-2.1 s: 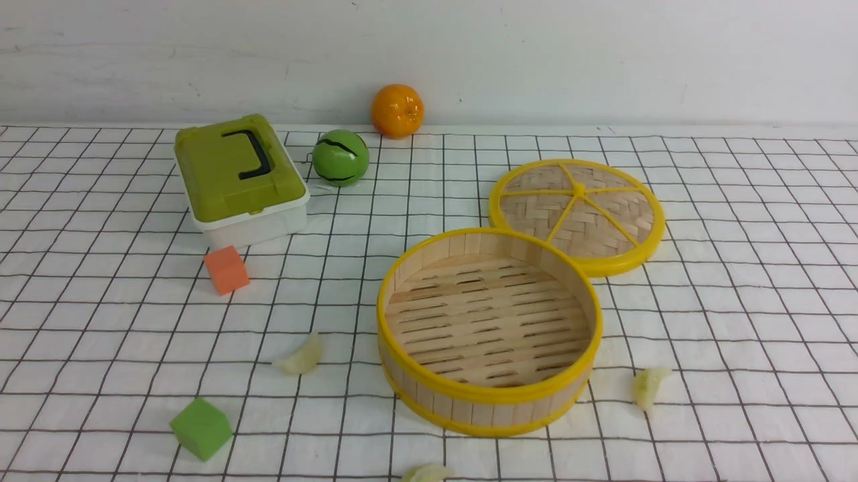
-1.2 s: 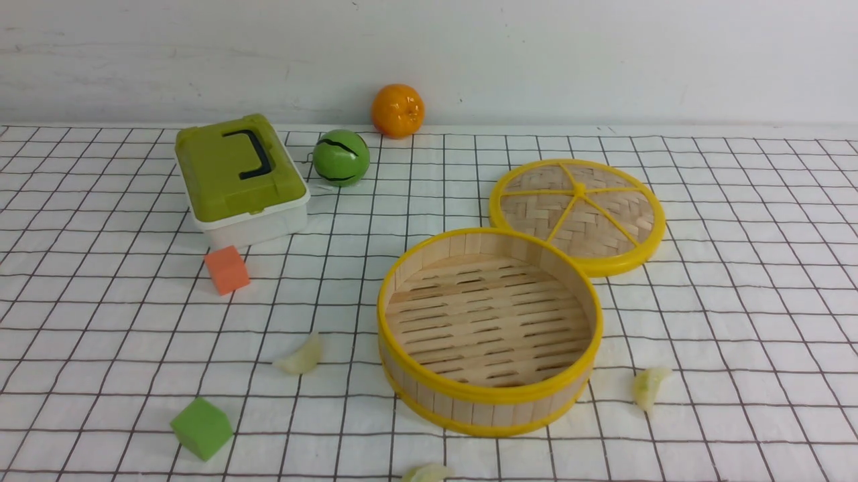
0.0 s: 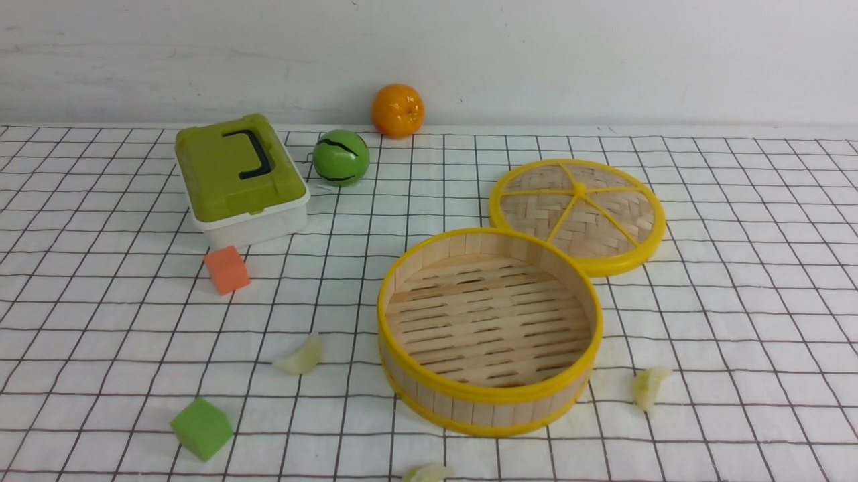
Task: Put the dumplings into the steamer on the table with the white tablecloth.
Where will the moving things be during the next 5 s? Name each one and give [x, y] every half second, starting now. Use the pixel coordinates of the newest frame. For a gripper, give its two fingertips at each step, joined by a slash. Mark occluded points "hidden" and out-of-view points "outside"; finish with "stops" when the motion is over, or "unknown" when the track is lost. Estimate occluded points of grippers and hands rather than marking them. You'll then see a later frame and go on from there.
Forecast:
pale green dumpling: [300, 356] [300, 356] [300, 356] [300, 356] [300, 356] [300, 356] [299, 356] [317, 329] [436, 237] [503, 292] [501, 296]
robot's left gripper: outside outside [8, 466]/outside outside [67, 458]/[67, 458] [238, 331]/[274, 342] [273, 330]/[316, 348] [289, 352]/[312, 362] [456, 222]/[484, 230] [490, 299]/[515, 305] [457, 194]/[511, 210]
robot's right gripper: outside outside outside outside [821, 436]/[821, 436] outside outside outside outside outside outside

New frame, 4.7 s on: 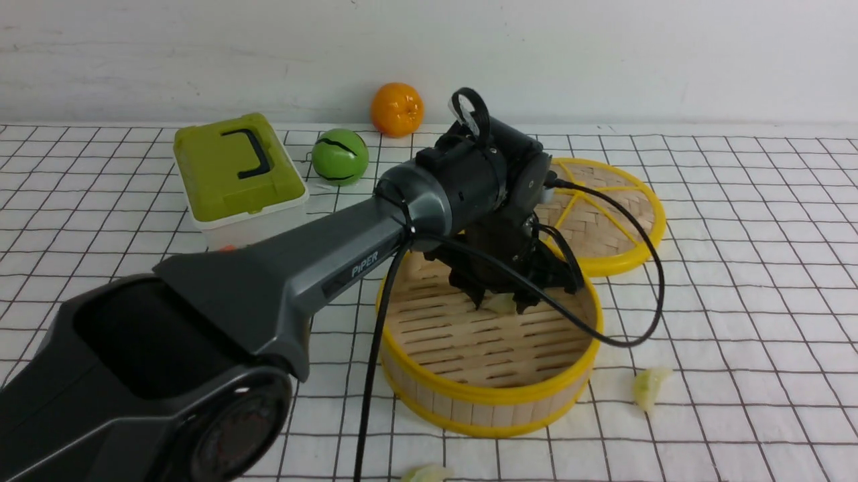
pale green dumpling: [425, 475] [425, 475] hidden hidden [395, 473] [444, 302] [457, 283] [458, 300] stops
robot's left gripper: [485, 294]/[522, 303] [389, 215]/[449, 235] [347, 425]/[401, 448] [377, 473]/outside [391, 479]/outside [448, 262]/[470, 269] [453, 296]/[472, 300] [407, 275]/[452, 288] [232, 222]/[295, 238] [79, 403]/[135, 421] [59, 407]/[109, 425]
robot's right gripper: outside outside outside outside outside outside/[794, 481] outside [798, 481]/[809, 469] [778, 407]/[807, 399] [653, 362]/[705, 356] [632, 385]/[671, 386]

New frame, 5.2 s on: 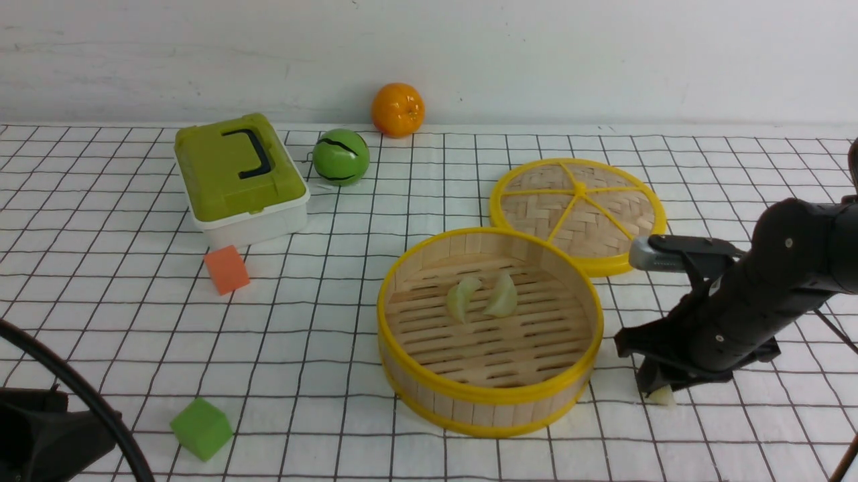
pale green dumpling: [657, 388] [634, 288] hidden [492, 353] stops
robot's left gripper: [56, 407]/[106, 425] [46, 422]/[97, 441] [43, 428]/[93, 446] [32, 444]/[83, 463] stops
robot's right gripper: [641, 383]/[659, 383] [609, 287]/[628, 283] [484, 351]/[500, 343] [481, 338]/[520, 318] [664, 294]/[665, 293] [774, 348]/[775, 347] [791, 321]/[791, 321] outside outside stops

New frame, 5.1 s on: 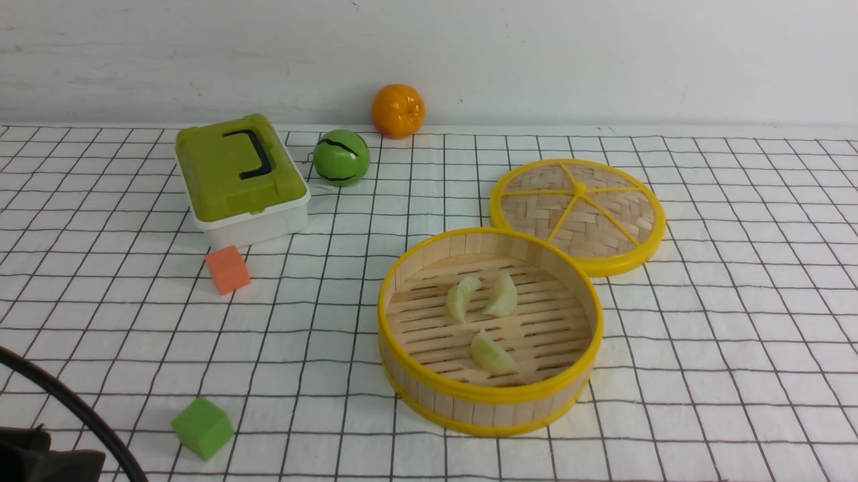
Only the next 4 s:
robot's left gripper: [36, 447]/[86, 465] [54, 369]/[74, 375] outside outside outside outside outside outside outside

